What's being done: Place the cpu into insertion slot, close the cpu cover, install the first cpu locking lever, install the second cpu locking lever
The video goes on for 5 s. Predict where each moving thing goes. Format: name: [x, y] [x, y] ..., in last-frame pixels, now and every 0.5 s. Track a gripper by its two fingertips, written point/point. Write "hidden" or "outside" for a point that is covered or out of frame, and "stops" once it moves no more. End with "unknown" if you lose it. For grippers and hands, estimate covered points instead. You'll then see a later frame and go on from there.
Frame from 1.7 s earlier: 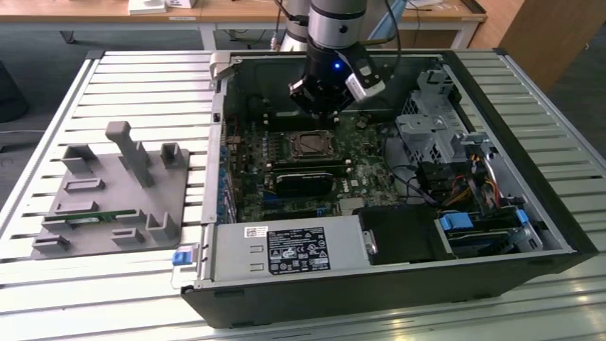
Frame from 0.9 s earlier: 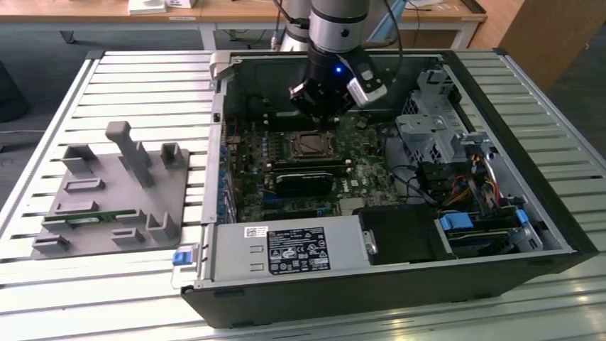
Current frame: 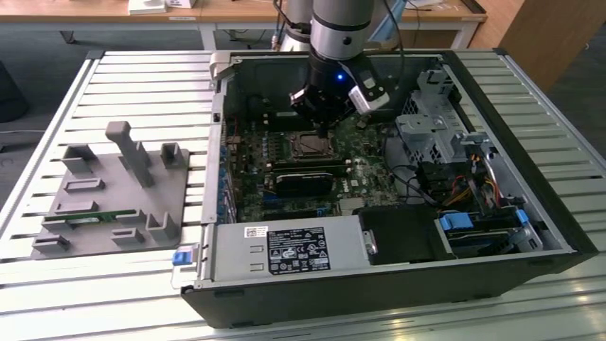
gripper: [321, 141]/[321, 141] [321, 142]/[321, 142] [322, 145]/[321, 145] [322, 148]/[321, 148] [321, 149]/[321, 149] [322, 151]/[321, 151] [319, 153]/[319, 153] [313, 155]/[313, 155] [311, 157]/[311, 157] [310, 159]/[310, 159] [308, 162]/[308, 162]

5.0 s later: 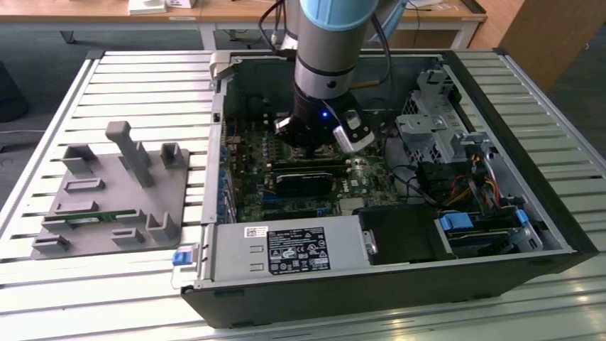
gripper: [308, 162]/[308, 162] [305, 161]/[305, 161] [302, 161]/[302, 161] [299, 162]/[299, 162] [299, 163]/[299, 163] [298, 165]/[298, 165] [298, 167]/[297, 167] [296, 167]/[296, 167] stops

